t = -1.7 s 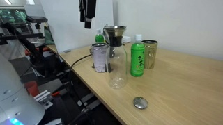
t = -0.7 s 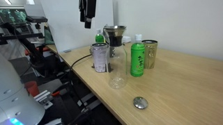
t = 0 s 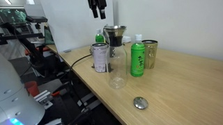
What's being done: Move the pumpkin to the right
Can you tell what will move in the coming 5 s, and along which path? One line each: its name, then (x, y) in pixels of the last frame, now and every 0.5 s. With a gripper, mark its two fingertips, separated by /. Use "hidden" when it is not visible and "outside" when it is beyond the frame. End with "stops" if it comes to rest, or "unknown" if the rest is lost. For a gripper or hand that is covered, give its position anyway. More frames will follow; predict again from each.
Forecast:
gripper: (104, 19)/(97, 18) (115, 14)/(108, 15) (119, 17)/(112, 17) (119, 16)/(112, 17) (116, 14)/(109, 15) (111, 15)/(104, 15) (107, 20)/(99, 19) (104, 24)/(96, 23) (104, 24)/(97, 24) (101, 27)/(94, 28) (104, 32)/(96, 33)

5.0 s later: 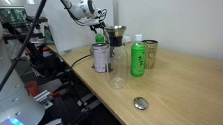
gripper: (104, 32)/(96, 33) (106, 34)/(99, 36) (105, 38)/(99, 39) (104, 39)/(102, 40) (104, 39)/(103, 39) (107, 32)/(106, 33) (116, 24)/(115, 25) (122, 26)/(121, 27) stops

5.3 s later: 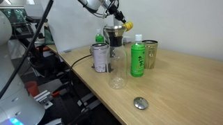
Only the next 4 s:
small yellow-orange pumpkin: (126, 27) (133, 24) (135, 28) (137, 33) (138, 37) (135, 42) (134, 46) stops
gripper: (125, 22)/(124, 22) (133, 18)/(132, 19) (133, 19)/(133, 19) (133, 22)/(133, 22) (138, 32)/(138, 33) (135, 37)/(135, 37) (134, 41)/(134, 41) (135, 36)/(133, 36) (131, 22)/(128, 22)

